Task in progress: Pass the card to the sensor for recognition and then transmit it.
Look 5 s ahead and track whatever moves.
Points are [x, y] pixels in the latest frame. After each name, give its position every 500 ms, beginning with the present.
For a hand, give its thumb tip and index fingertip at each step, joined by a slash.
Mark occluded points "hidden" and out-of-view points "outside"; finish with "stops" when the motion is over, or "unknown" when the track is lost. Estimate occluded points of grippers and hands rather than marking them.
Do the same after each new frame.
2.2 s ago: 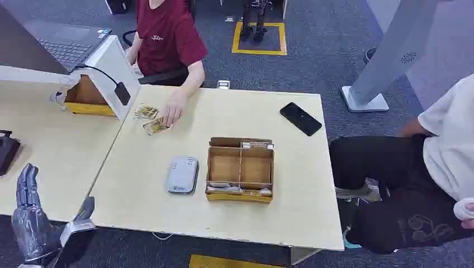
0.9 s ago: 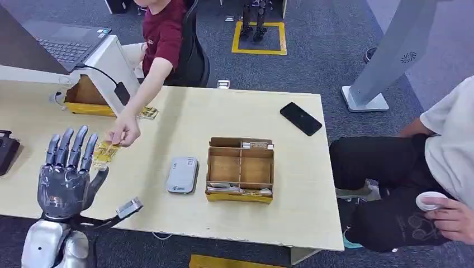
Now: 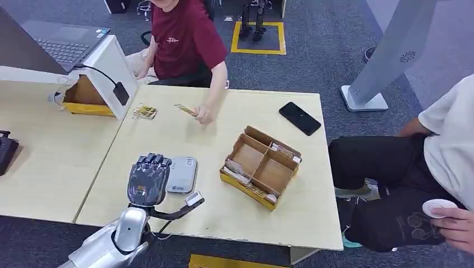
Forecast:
gold printed card: [186, 110] [201, 108] [216, 117] [231, 129] [213, 141] [165, 146] [153, 151] [151, 156] [147, 157] [147, 158] [163, 159]
divided cardboard box: [261, 167] [261, 167] [260, 168] [258, 172] [252, 177] stops
pale printed card: [235, 167] [235, 167] [234, 168] [232, 174] [231, 191] stops
white round device: [440, 208] [440, 215] [440, 219] [439, 220] [441, 220] [444, 222] [447, 223] [450, 224] [454, 222] [461, 212] [465, 205]
robot hand: [164, 169]/[169, 161] [162, 170]/[165, 151] [160, 171]/[158, 136] [156, 170]/[152, 134] [155, 169]/[150, 133] [152, 167]/[146, 131] [151, 164]/[149, 139] [148, 161]/[149, 149] [142, 158]/[144, 154] [141, 160]/[140, 154] [155, 161]/[153, 154]
right hand in image of person in maroon shirt: [195, 113]/[196, 118] [208, 109]/[209, 114] [222, 116]/[223, 122] [240, 126]/[241, 134] [223, 135]/[225, 144] [174, 139]/[169, 138] [161, 144]/[154, 139] [161, 147]/[153, 145] [160, 91]/[151, 90] [156, 3]/[143, 1] [154, 2]/[138, 1]
hand of person in white shirt: [432, 211]/[431, 221] [432, 216]/[432, 228] [432, 220]/[433, 232] [431, 220]/[432, 232] [433, 222]/[433, 233] [436, 223]/[436, 234] [438, 225]/[437, 234] [442, 226]/[440, 234] [447, 223]/[445, 231] [458, 215]/[452, 218] [469, 203]/[452, 207]

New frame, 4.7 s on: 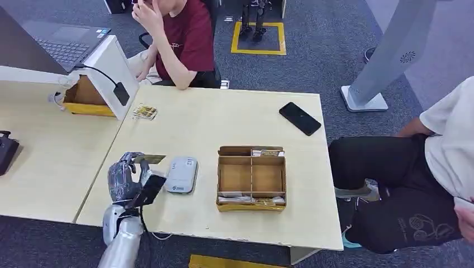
gold printed card: [150, 158] [171, 160] [173, 164] [174, 167] [175, 169] [176, 172] [178, 172] [179, 171] stops
white round device: [466, 206] [464, 204] [458, 210] [449, 209] [440, 207] [433, 207] [426, 206] [419, 205] [424, 206] [430, 207] [459, 205]
robot hand: [144, 161]/[141, 154] [162, 161]/[161, 154] [163, 165]/[161, 157] [165, 167]/[163, 160] [167, 170]/[166, 162] [169, 174]/[167, 167] [170, 174]/[169, 167] [172, 174]/[170, 165] [175, 169]/[175, 161] [175, 169]/[174, 161] [172, 170]/[170, 163]
right hand in image of person in maroon shirt: [154, 2]/[139, 1] [153, 2]/[137, 1] [150, 2]/[134, 1] [148, 4]/[133, 2] [145, 6]/[133, 2] [140, 6]/[134, 7] [137, 30]/[133, 31] [137, 52]/[134, 54] [143, 59]/[140, 62] [150, 63]/[146, 66] [148, 72]/[145, 78]
hand of person in white shirt: [468, 210]/[455, 207] [470, 198]/[450, 207] [460, 201]/[440, 212] [448, 199]/[431, 210] [437, 197]/[422, 208] [430, 198]/[416, 209] [423, 196]/[408, 208] [417, 195]/[402, 207] [422, 196]/[406, 208] [430, 198]/[412, 208] [465, 200]/[446, 207]

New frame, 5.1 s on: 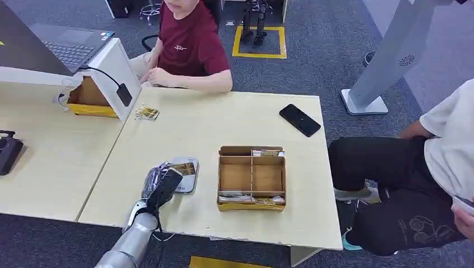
gold printed card: [181, 169] [163, 152] [156, 137] [155, 125] [154, 104] [150, 109] [146, 119] stops
white round device: [465, 205] [460, 207] [435, 201] [445, 199] hidden hidden [468, 158] hidden hidden [466, 164] [466, 164]
robot hand: [172, 170]/[170, 164] [156, 156]/[151, 150] [148, 143]/[144, 135] [152, 141]/[141, 127] [180, 157]/[160, 129] [221, 189]/[206, 144] [250, 212]/[252, 170] [245, 214]/[257, 178] [238, 212]/[254, 179] [234, 210]/[248, 175] [233, 206]/[244, 169]
right hand in image of person in maroon shirt: [147, 74]/[144, 81] [168, 99]/[172, 104] [168, 123]/[176, 128] [168, 120]/[171, 124] [157, 102]/[158, 107] [148, 101]/[148, 107] [147, 109]/[146, 115] [148, 110]/[148, 117] [147, 109]/[146, 118] [145, 108]/[142, 120] [143, 103]/[137, 116]
left hand in image of person in maroon shirt: [147, 78]/[141, 83] [145, 77]/[139, 81] [145, 77]/[139, 81] [145, 77]/[139, 81] [145, 77]/[139, 81] [144, 77]/[139, 81] [128, 50]/[126, 57] outside outside outside [137, 4]/[133, 1]
hand of person in white shirt: [472, 200]/[453, 207] [467, 198]/[445, 209] [431, 191]/[420, 203] [445, 189]/[428, 198] outside outside [460, 153]/[460, 167] [451, 159]/[452, 174] [449, 161]/[452, 175] [456, 159]/[459, 175] [458, 160]/[461, 175]

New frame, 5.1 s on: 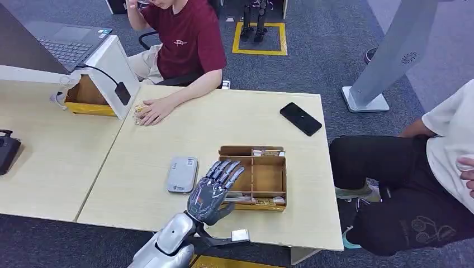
robot hand: [233, 205]/[244, 168] [233, 204]/[242, 167] [234, 204]/[243, 165] [235, 201]/[241, 170] [229, 192]/[235, 170] [222, 182]/[228, 168] [211, 163]/[217, 158] [195, 136]/[199, 122] [198, 150]/[201, 111] [202, 171]/[207, 125] [196, 182]/[207, 138]
right hand in image of person in maroon shirt: [143, 102]/[136, 115] [144, 101]/[135, 113] [143, 103]/[136, 113] [143, 106]/[142, 113] [143, 104]/[142, 111] [143, 101]/[140, 109] [149, 103]/[145, 111] [160, 114]/[161, 119] [148, 108]/[148, 114] [140, 106]/[139, 113] [141, 106]/[139, 113]
left hand in image of person in maroon shirt: [137, 4]/[133, 1] [146, 10]/[147, 2] [132, 17]/[124, 14] [142, 65]/[135, 68] [145, 76]/[139, 80] stops
hand of person in white shirt: [458, 160]/[461, 175] [467, 158]/[470, 174] [465, 158]/[468, 174] [463, 162]/[467, 175] outside outside outside outside outside outside outside

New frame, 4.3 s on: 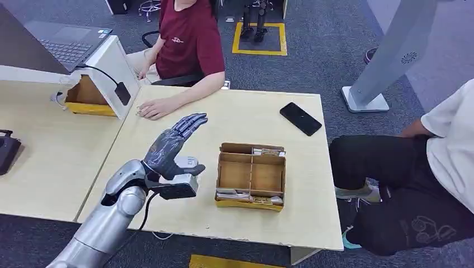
divided cardboard box: [250, 177] [250, 177] [250, 177] [250, 177] [250, 177] [250, 177] [250, 177] [245, 182] stops
pale printed card: [227, 191] [227, 191] [227, 191] [227, 191] [227, 191] [227, 191] [226, 193] [221, 197] [218, 198] [200, 176] [149, 111]
robot hand: [204, 167]/[207, 119] [198, 177]/[207, 133] [193, 188]/[208, 147] [193, 197]/[212, 157] [200, 202]/[220, 164] [207, 207]/[229, 171] [214, 204]/[228, 183] [215, 197]/[220, 191] [212, 196]/[217, 191] [201, 175]/[206, 174] [142, 103]/[150, 101]
right hand in image of person in maroon shirt: [140, 107]/[139, 113] [141, 106]/[139, 113] [141, 106]/[139, 113] [141, 106]/[139, 113] [140, 106]/[138, 113] [139, 106]/[137, 113] [139, 106]/[136, 113] [139, 106]/[136, 113] [139, 106]/[136, 113] [138, 106]/[136, 113] [151, 106]/[152, 113]

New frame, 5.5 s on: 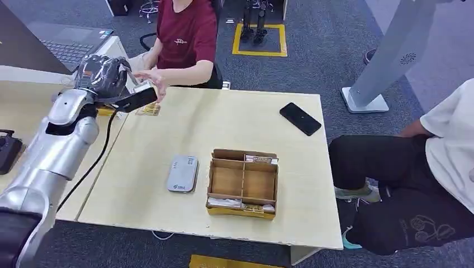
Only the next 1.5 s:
pale printed card: [133, 78] [139, 80] hidden [144, 108]
robot hand: [126, 75]/[132, 73] [132, 81]/[135, 72] [112, 111]/[109, 79] [58, 185]/[56, 144]
right hand in image of person in maroon shirt: [139, 82]/[134, 74] [141, 87]/[137, 91] [146, 103]/[144, 113] [145, 100]/[137, 113]

